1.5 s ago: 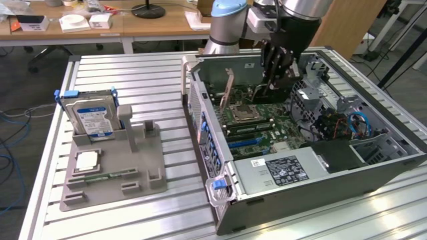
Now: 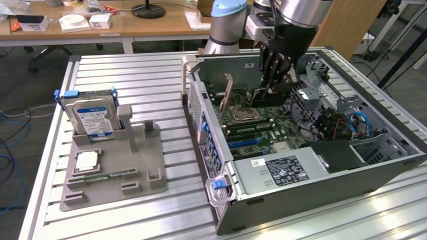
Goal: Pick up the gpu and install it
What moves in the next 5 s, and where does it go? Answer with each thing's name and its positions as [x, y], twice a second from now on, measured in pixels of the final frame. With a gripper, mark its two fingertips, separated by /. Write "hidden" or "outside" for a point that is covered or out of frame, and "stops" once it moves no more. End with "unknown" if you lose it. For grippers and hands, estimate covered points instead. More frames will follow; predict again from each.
graphics card with metal bracket: [255, 96] [255, 96] [255, 97] [256, 98] [258, 99] [259, 101] [259, 102] [260, 103] [260, 103] stops
gripper: [262, 94]/[265, 99] [262, 94]/[265, 99] [263, 94]/[265, 99] [264, 94]/[266, 99] [265, 95]/[268, 100] [266, 97]/[269, 102] [268, 100]/[271, 105] [269, 101]/[271, 106] stops

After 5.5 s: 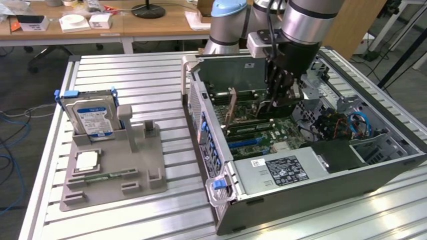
graphics card with metal bracket: [259, 109] [257, 111] [255, 113] [254, 115] [252, 117] [252, 118] [251, 120] [251, 121] [250, 122] stops
gripper: [268, 105]/[271, 111] [267, 108]/[269, 113] [264, 110]/[266, 115] [261, 112]/[263, 117] [260, 113]/[263, 119] [259, 115]/[262, 120] [259, 117]/[262, 122] [259, 119]/[261, 124] stops

